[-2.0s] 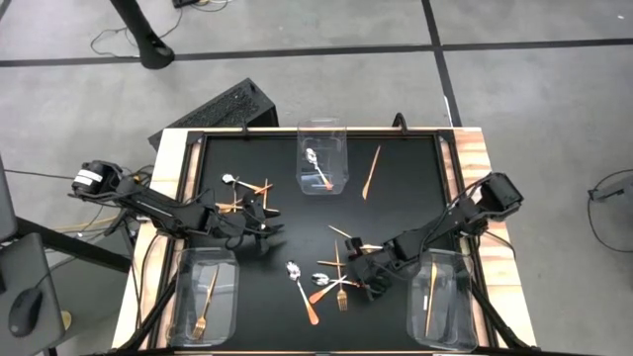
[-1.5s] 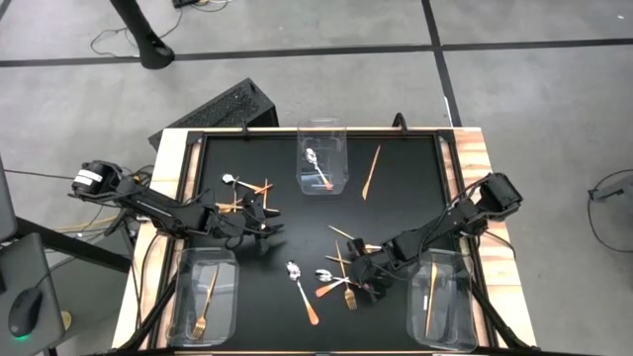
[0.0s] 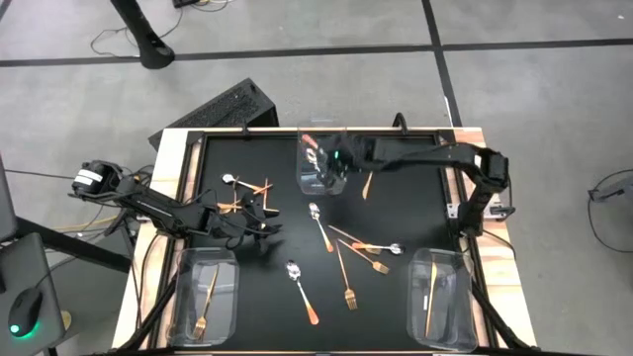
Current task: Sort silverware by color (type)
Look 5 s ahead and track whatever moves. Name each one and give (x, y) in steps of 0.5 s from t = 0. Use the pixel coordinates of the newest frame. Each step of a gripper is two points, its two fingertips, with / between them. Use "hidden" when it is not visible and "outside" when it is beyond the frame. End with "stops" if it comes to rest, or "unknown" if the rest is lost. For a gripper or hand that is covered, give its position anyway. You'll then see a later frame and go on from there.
gold fork: (244, 199) (244, 199) (244, 199) (244, 199) (244, 199) (244, 199) (244, 199) (243, 199) (242, 200) (246, 190) (230, 208)
gold knife: (246, 208) (246, 208) (246, 208) (246, 208) (246, 208) (246, 208) (246, 208) (246, 208) (246, 208) (252, 216) (256, 229)
left gripper: (282, 225)/(280, 213) (280, 225)/(278, 213) (279, 227)/(276, 213) (271, 221)/(271, 206) (259, 213)/(262, 197) (259, 207)/(265, 190) (259, 205)/(265, 187) (254, 204)/(256, 188) (252, 198)/(250, 192) (253, 188)/(251, 184) (239, 203)/(236, 199)
right gripper: (320, 157)/(323, 160) (321, 158)/(326, 160) (314, 187)/(320, 197) (318, 206)/(322, 221) (323, 219)/(325, 234) (316, 219)/(317, 229) (316, 227)/(316, 236) (318, 233)/(318, 242) (318, 233)/(318, 242) (318, 233)/(318, 241) (318, 225)/(316, 234)

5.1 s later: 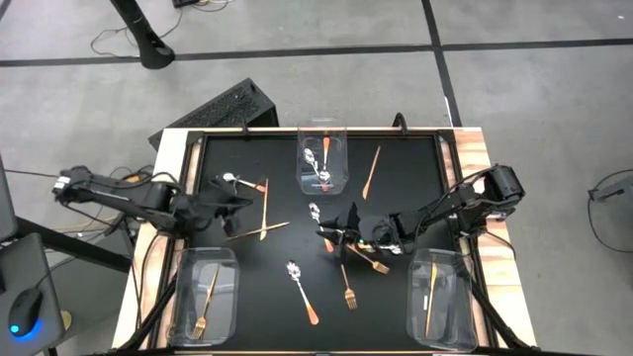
gold fork: (226, 213) (229, 247) (206, 275) (195, 287) (206, 280) (217, 273) (231, 272) (249, 278) (270, 297) (280, 304) (280, 304)
left gripper: (235, 207)/(232, 203) (232, 246)/(228, 243) (214, 273)/(211, 269) (206, 285)/(203, 281) (215, 278)/(212, 274) (223, 271)/(220, 267) (224, 270)/(222, 265) (213, 276)/(214, 269) (211, 280)/(223, 269) (259, 280)/(272, 268) (274, 290)/(290, 281)
right gripper: (318, 223)/(315, 232) (318, 223)/(316, 232) (318, 218)/(317, 227) (318, 215)/(317, 223) (318, 213)/(316, 221) (317, 210)/(314, 219) (316, 209)/(314, 218) (316, 209)/(314, 218) (316, 209)/(314, 218) (315, 214)/(314, 222) (319, 220)/(317, 229)

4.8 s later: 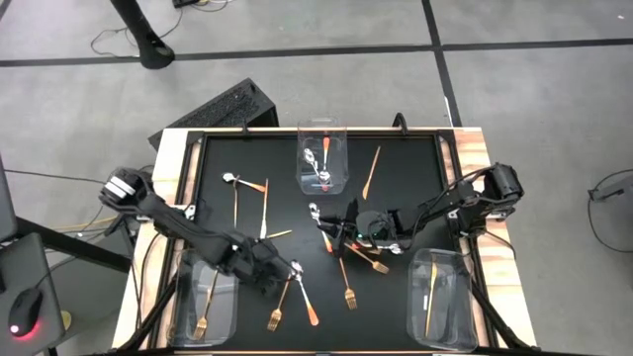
silver spoon with orange handle: (304, 292) (304, 292) (304, 292) (304, 292) (311, 297) (318, 303) stops
gold fork: (280, 304) (280, 304) (280, 304) (280, 304) (279, 285) (278, 267) (230, 247) (212, 274) (211, 295) stops
left gripper: (274, 289)/(291, 279) (275, 291)/(290, 285) (277, 293)/(289, 291) (278, 296)/(288, 298) (279, 279)/(286, 281) (280, 263)/(284, 265) (230, 243)/(234, 245) (212, 270)/(217, 272) (208, 285)/(219, 288) (213, 262)/(231, 260) (233, 221)/(245, 209)
right gripper: (318, 219)/(316, 227) (319, 222)/(317, 231) (320, 225)/(318, 234) (321, 228)/(318, 237) (322, 229)/(319, 238) (322, 230)/(319, 238) (323, 231)/(320, 239) (323, 229)/(320, 237) (323, 228)/(320, 236) (324, 228)/(321, 236) (330, 225)/(327, 234)

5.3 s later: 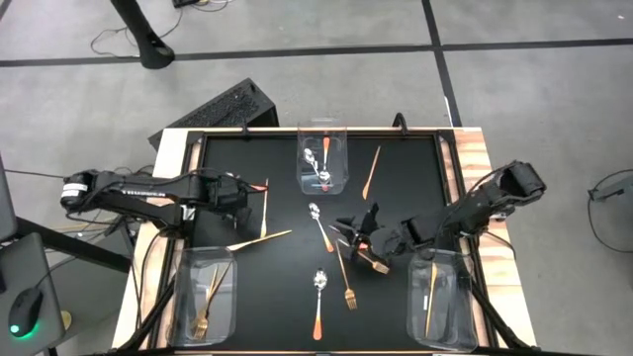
silver spoon with orange handle: (244, 184) (244, 183) (244, 183) (244, 183) (244, 182) (244, 180) (244, 175) (253, 172) (265, 186) (282, 204) (304, 219)
gold fork: (235, 202) (235, 202) (235, 202) (236, 200) (237, 199) (239, 197) (244, 196) (242, 202) (257, 215) (273, 229) (287, 242)
left gripper: (244, 203)/(251, 188) (244, 197)/(250, 183) (243, 192)/(249, 178) (243, 189)/(248, 178) (243, 186)/(247, 178) (244, 183)/(246, 177) (245, 177)/(245, 172) (252, 176)/(250, 171) (268, 187)/(266, 182) (286, 202)/(286, 198) (305, 221)/(305, 217)
right gripper: (336, 220)/(331, 228) (339, 219)/(335, 227) (343, 219)/(339, 226) (344, 218)/(341, 225) (344, 217)/(341, 224) (344, 217)/(341, 223) (344, 217)/(341, 223) (343, 212)/(340, 218) (342, 210)/(337, 218) (335, 212)/(331, 221) (324, 217)/(321, 226)

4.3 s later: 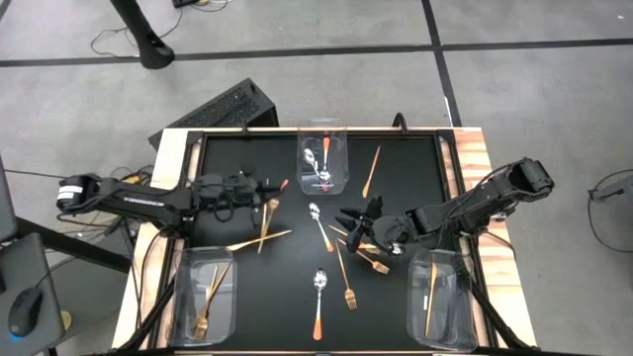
silver spoon with orange handle: (273, 198) (295, 213) (318, 228) (318, 231) (318, 233) (318, 233) (320, 231) (321, 213) (323, 185) (331, 164) (314, 168)
gold fork: (268, 223) (281, 237) (295, 250) (291, 243) (287, 236) (284, 229) (282, 222) stops
left gripper: (279, 195)/(278, 191) (297, 214)/(297, 210) (315, 232)/(316, 228) (315, 235)/(316, 231) (315, 238)/(316, 234) (315, 238)/(316, 233) (315, 235)/(316, 228) (313, 223)/(314, 214) (310, 204)/(309, 194) (302, 201)/(300, 191) (297, 207)/(295, 199)
right gripper: (340, 210)/(335, 219) (328, 215)/(325, 224) (316, 220)/(315, 229) (316, 223)/(315, 233) (316, 226)/(315, 237) (316, 227)/(315, 236) (317, 227)/(316, 233) (319, 209)/(318, 214) (322, 181)/(322, 185) (330, 160)/(330, 164) (341, 173)/(341, 180)

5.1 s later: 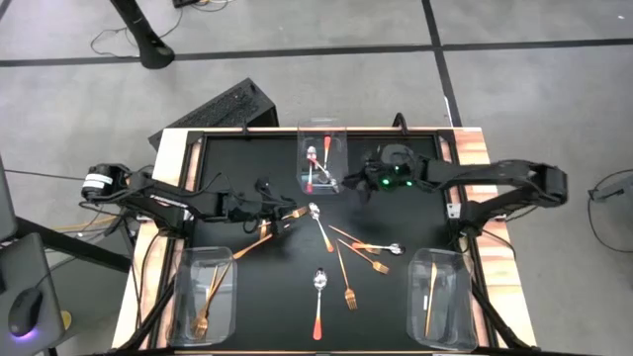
gold knife: (371, 174) (371, 174) (371, 174) (375, 175) (383, 177) (385, 177) (384, 181) (380, 188) (376, 196) stops
left gripper: (297, 209)/(295, 201) (299, 212)/(297, 202) (301, 216)/(299, 204) (302, 218)/(300, 204) (301, 218)/(298, 203) (299, 221)/(298, 207) (299, 226)/(299, 213) stops
right gripper: (343, 177)/(343, 185) (351, 174)/(357, 180) (359, 172)/(371, 176) (369, 171)/(382, 173) (379, 173)/(387, 174) (382, 177)/(388, 178) (381, 184)/(386, 185) (377, 190)/(382, 190) (373, 196)/(378, 196) stops

